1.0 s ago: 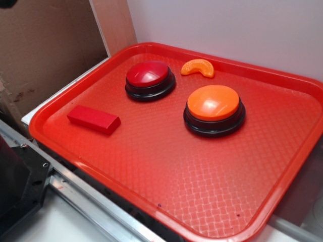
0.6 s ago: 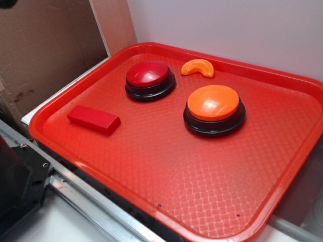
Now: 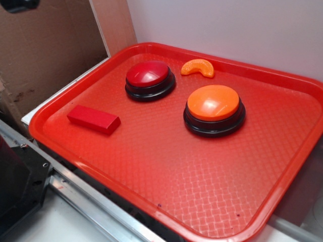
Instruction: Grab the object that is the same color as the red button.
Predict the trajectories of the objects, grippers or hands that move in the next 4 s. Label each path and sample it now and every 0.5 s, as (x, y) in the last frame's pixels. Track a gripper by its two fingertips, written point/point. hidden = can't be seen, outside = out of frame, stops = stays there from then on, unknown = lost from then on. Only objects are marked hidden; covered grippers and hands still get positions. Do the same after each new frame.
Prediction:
red rectangular block: (94, 119) (94, 119) (94, 119) (94, 119) (93, 119) (91, 118) (90, 102) (88, 68) (79, 54)
robot's right gripper: outside/(30, 8) (19, 52)/(62, 31) (55, 86)/(89, 60) (78, 113)/(108, 89) (86, 133)/(111, 110) (87, 132)/(105, 116) (85, 116)/(108, 101) (82, 73)/(113, 64) (70, 49)/(96, 50)

